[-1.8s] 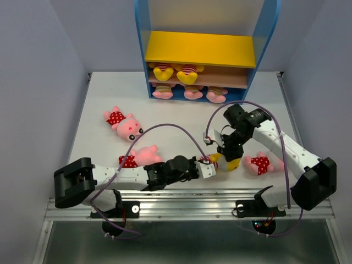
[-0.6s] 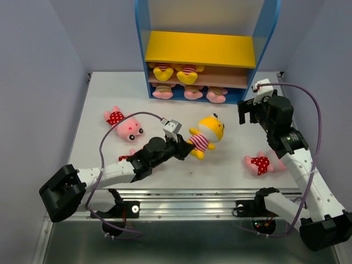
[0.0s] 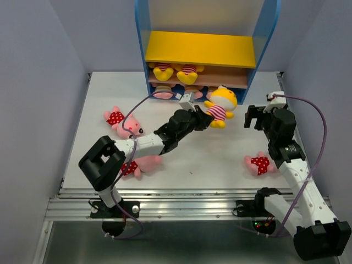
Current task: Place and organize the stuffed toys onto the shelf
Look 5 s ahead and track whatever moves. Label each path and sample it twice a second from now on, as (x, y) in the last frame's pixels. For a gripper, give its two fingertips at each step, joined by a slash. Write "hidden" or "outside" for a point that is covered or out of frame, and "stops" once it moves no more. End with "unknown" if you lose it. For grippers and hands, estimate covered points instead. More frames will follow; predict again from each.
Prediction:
yellow plush toy in striped shirt: (221, 105) (221, 89) (221, 81) (221, 77) stops
robot's left gripper: (212, 117)/(213, 117) (214, 100)/(215, 100) (216, 89)/(217, 89) (217, 81)/(218, 81) (217, 80)/(218, 80) (216, 79)/(217, 78) (216, 78)/(217, 76) (212, 80)/(223, 73) (209, 83)/(221, 75) (208, 86)/(220, 80) (205, 91)/(218, 88)

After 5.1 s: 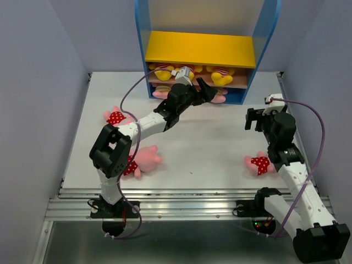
robot's left gripper: (203, 93)/(216, 90) (167, 75)/(181, 72) (175, 81)/(175, 81) (180, 80)/(180, 80) (185, 78)/(186, 78) (188, 75)/(188, 75) (193, 76)/(194, 76) (191, 74)/(192, 74) (176, 75)/(187, 77) (135, 102)/(154, 106) (134, 119)/(152, 124)
robot's right gripper: (248, 114)/(269, 112) (247, 115)/(268, 113) (247, 115)/(268, 113) (247, 115)/(268, 113) (247, 115)/(268, 113) (247, 115)/(268, 113) (247, 115)/(268, 113) (247, 115)/(268, 113) (243, 118)/(263, 114) (230, 137)/(243, 125) (258, 150)/(272, 136)

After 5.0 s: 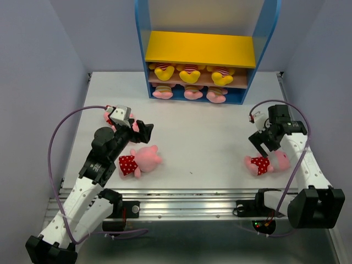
pink plush toy in polka-dot dress: (268, 163) (271, 165) (261, 155) (249, 150) (240, 150) (238, 149) (237, 149) (222, 141) (198, 101) (179, 64) (169, 43)
robot's left gripper: (134, 119)/(152, 124) (137, 120)/(155, 126) (159, 126)/(170, 136) (191, 144)/(200, 154) (214, 142)/(227, 151) (218, 153)/(232, 158) (224, 155)/(226, 156) (210, 151)/(210, 151) (185, 113)/(186, 113) (167, 75)/(167, 75) (163, 54)/(164, 54)
robot's right gripper: (265, 154)/(281, 142) (278, 165)/(283, 163) (271, 156)/(271, 155) (254, 144)/(254, 144) (246, 148)/(247, 147) (247, 145)/(247, 145) (247, 146)/(247, 145) (239, 146)/(251, 131) (232, 138)/(245, 128) stops

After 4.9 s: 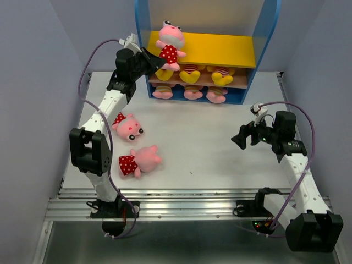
pink plush toy in polka-dot dress: (171, 45) (165, 39) (162, 38) (161, 39) stops
robot's left gripper: (165, 60)/(165, 60) (160, 52)/(160, 52) (156, 54)/(163, 46) (155, 57)/(163, 46) (153, 55)/(158, 48) (154, 51)/(156, 49) (152, 53)/(153, 52) (150, 56)/(154, 49) (149, 59)/(156, 49) (130, 86)/(144, 83) (113, 120)/(132, 121)
robot's right gripper: (231, 138)/(244, 128) (231, 138)/(244, 129) (231, 138)/(244, 129) (231, 139)/(244, 129) (231, 139)/(245, 129) (231, 139)/(245, 129) (232, 139)/(245, 129) (232, 139)/(245, 130) (232, 139)/(245, 130) (231, 141)/(244, 129) (224, 165)/(221, 146)

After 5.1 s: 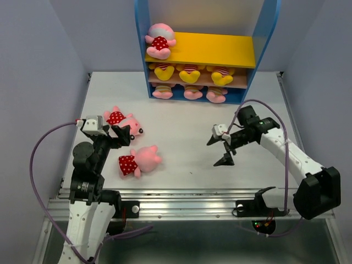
pink plush toy in polka-dot dress: (140, 161) (140, 161) (139, 159) (158, 157) (199, 159) (211, 163) (209, 164) (206, 160) (203, 163) (202, 162) (199, 149)
robot's left gripper: (109, 125)/(128, 125) (95, 129)/(115, 125) (91, 130)/(111, 125) (105, 127)/(125, 127) (151, 126)/(164, 139) (191, 149)/(195, 170) (192, 154)/(195, 174) (188, 154)/(192, 174) (186, 153)/(190, 168) (188, 160)/(188, 160) (187, 158)/(187, 159)
robot's right gripper: (212, 165)/(206, 146) (163, 173)/(153, 154) (152, 161)/(149, 153) (167, 159)/(167, 158) (216, 156)/(216, 155) (227, 163)/(227, 163) (223, 164)/(223, 164) (221, 160)/(221, 159) (218, 164)/(218, 163) (216, 163)/(216, 162) (215, 155)/(220, 135)

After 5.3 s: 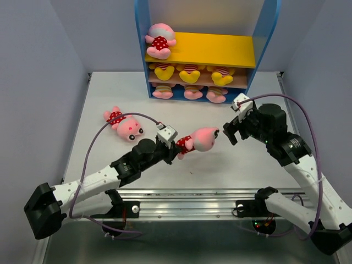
pink plush toy in polka-dot dress: (198, 141) (199, 93) (201, 49) (200, 36) (195, 39) (201, 44) (205, 45) (203, 46) (200, 42) stops
robot's left gripper: (181, 147)/(182, 147) (187, 112)/(187, 112) (189, 63)/(190, 63) (193, 53)/(194, 52) (189, 55)/(192, 53) (188, 58)/(196, 51) (188, 56)/(196, 48) (189, 59)/(195, 52) (189, 55)/(192, 48) (187, 54)/(190, 46) (187, 55)/(190, 44)
robot's right gripper: (224, 130)/(239, 115) (230, 130)/(248, 122) (226, 135)/(242, 127) stops

